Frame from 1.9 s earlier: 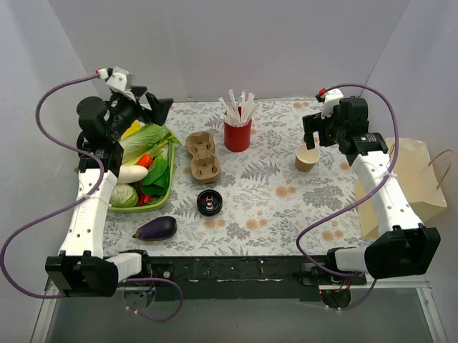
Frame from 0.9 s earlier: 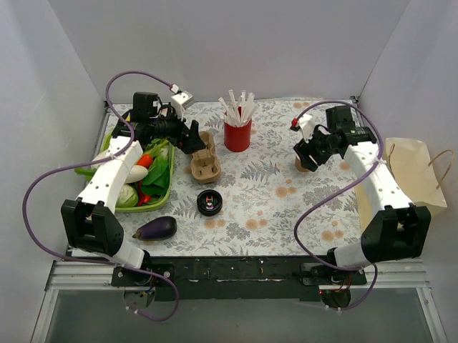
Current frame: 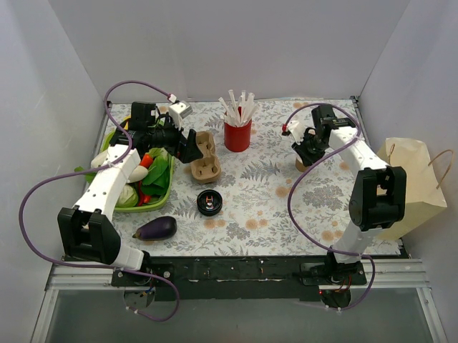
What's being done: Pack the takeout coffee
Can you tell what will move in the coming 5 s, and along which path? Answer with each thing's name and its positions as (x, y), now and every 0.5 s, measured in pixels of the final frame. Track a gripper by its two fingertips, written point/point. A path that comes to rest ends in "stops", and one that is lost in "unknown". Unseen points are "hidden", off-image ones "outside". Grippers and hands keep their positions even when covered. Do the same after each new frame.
brown paper cup: (306, 159) (289, 176) (272, 201) stops
robot's left gripper: (188, 143)/(204, 155) (188, 143)/(203, 156) (187, 151)/(202, 165) (184, 162)/(199, 177) (186, 170)/(200, 185) (210, 197)/(214, 212) (211, 204)/(214, 215) (214, 203)/(218, 212) (214, 205)/(218, 213) (215, 209)/(216, 211) (216, 203)/(217, 204)
robot's right gripper: (305, 165)/(306, 163) (290, 177)/(290, 177) (275, 205)/(275, 205) (273, 209)/(273, 209) (275, 211)/(273, 200) (279, 176)/(284, 165) (283, 170)/(289, 159) stops

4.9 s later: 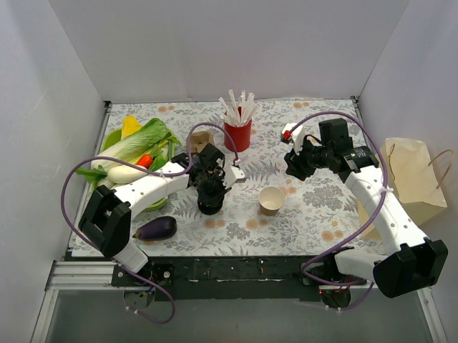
black plastic cup lid: (210, 195) (222, 181) (227, 176) (228, 176) (229, 177) (235, 176) (267, 175) (275, 184) (277, 189) stops
robot's left gripper: (216, 205)/(216, 206) (224, 191)/(224, 192) (226, 184)/(226, 185) (228, 186)/(228, 187) (228, 186)/(228, 187) (229, 181)/(229, 187) (229, 157)/(238, 177) (247, 162)/(255, 182) (256, 166)/(265, 184) (258, 168)/(269, 183) (260, 171)/(270, 185)
robot's right gripper: (286, 171)/(292, 161) (282, 175)/(285, 161) (256, 182)/(252, 169) (239, 187)/(233, 177) (236, 186)/(233, 181) (239, 184)/(239, 183) (269, 180)/(269, 179) (283, 183)/(283, 183) (280, 185)/(280, 185) stops

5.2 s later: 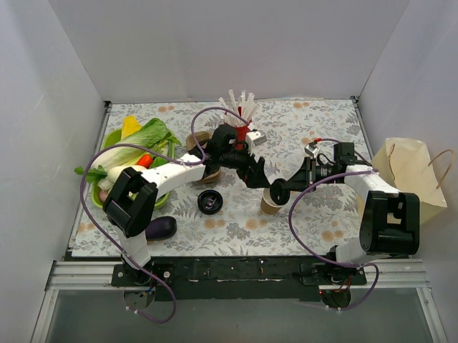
black plastic cup lid: (280, 191) (279, 192) (276, 194) (276, 195) (273, 196) (271, 195) (269, 194) (267, 194) (266, 194) stops
robot's left gripper: (261, 172)/(271, 186) (259, 177)/(269, 190) (258, 180)/(267, 193) (256, 185)/(266, 197) (256, 187)/(265, 199) (256, 187)/(265, 199) (254, 188)/(265, 199) (252, 186)/(263, 196) (251, 185)/(262, 194) (249, 185)/(261, 195) (246, 185)/(258, 195)
robot's right gripper: (283, 185)/(283, 186) (284, 186)/(285, 187) (284, 188)/(286, 190) (284, 189)/(287, 191) (282, 191)/(285, 193) (278, 189)/(281, 192) (276, 189)/(279, 192) (272, 188)/(277, 191) (271, 189)/(277, 192) (269, 190)/(276, 193) (268, 191)/(275, 193)

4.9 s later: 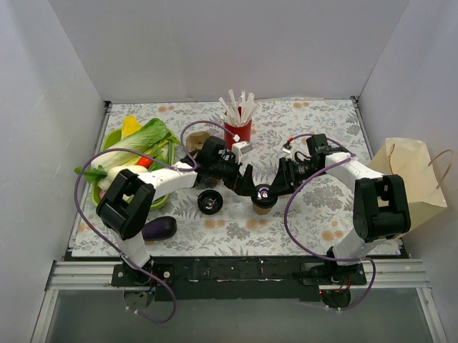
robot's left gripper: (246, 185)/(258, 194) (243, 187)/(253, 197) (243, 189)/(252, 199) (243, 189)/(252, 199) (242, 192)/(252, 201) (243, 195)/(252, 202) (245, 192)/(253, 200) (244, 190)/(255, 196) (250, 185)/(261, 187) (251, 188)/(261, 187) (250, 192)/(259, 188)
robot's right gripper: (268, 191)/(275, 194) (266, 188)/(274, 190) (267, 180)/(271, 167) (266, 194)/(264, 177) (266, 199)/(263, 183) (265, 200)/(263, 186) (263, 196)/(261, 181) (265, 191)/(265, 176) (271, 177)/(276, 168) (272, 185)/(277, 184) (272, 187)/(275, 191)

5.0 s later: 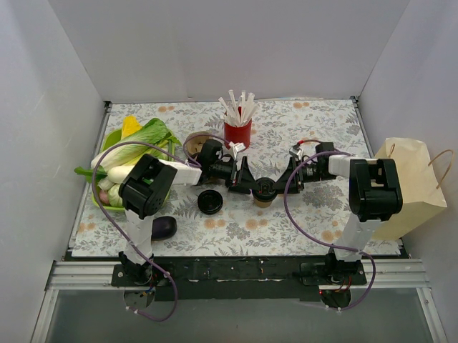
robot's left gripper: (250, 192)/(259, 188) (249, 194)/(259, 188) (248, 196)/(258, 187) (251, 192)/(260, 187) (251, 189)/(260, 186) (252, 186)/(260, 184) (256, 191)/(262, 191) (255, 195)/(262, 195) (257, 193)/(263, 193) (257, 192)/(263, 193) (255, 184)/(263, 187)
robot's right gripper: (272, 187)/(275, 192) (273, 189)/(275, 196) (274, 189)/(275, 198) (274, 174)/(278, 179) (273, 173)/(278, 167) (270, 179)/(275, 170) (265, 182)/(270, 179) (265, 186)/(267, 189) (266, 184)/(267, 188) (266, 183)/(270, 183) (269, 179)/(273, 175)

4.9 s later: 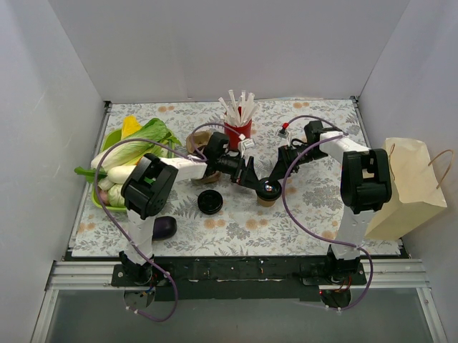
brown paper cup: (267, 194) (267, 194) (267, 194) (267, 194) (265, 190) (286, 170) (324, 159) (330, 157) stops
black plastic cup lid: (268, 189) (268, 189) (268, 189) (268, 189) (266, 187) (287, 165) (326, 153) (332, 150) stops
robot's left gripper: (255, 187)/(263, 189) (248, 175)/(256, 177) (232, 157)/(242, 164) (228, 157)/(239, 166) (228, 157)/(239, 166) (228, 157)/(239, 166) (228, 159)/(238, 167) (227, 158)/(238, 167) (226, 149)/(238, 160) (201, 143)/(221, 146) (196, 157)/(211, 156)
robot's right gripper: (268, 179)/(273, 176) (273, 173)/(277, 164) (271, 195)/(266, 178) (271, 203)/(268, 192) (268, 193)/(267, 193) (288, 162)/(288, 162) (324, 152)/(324, 152) (326, 152)/(328, 150) (324, 154)/(332, 149) (324, 146)/(341, 138) (322, 147)/(340, 140)

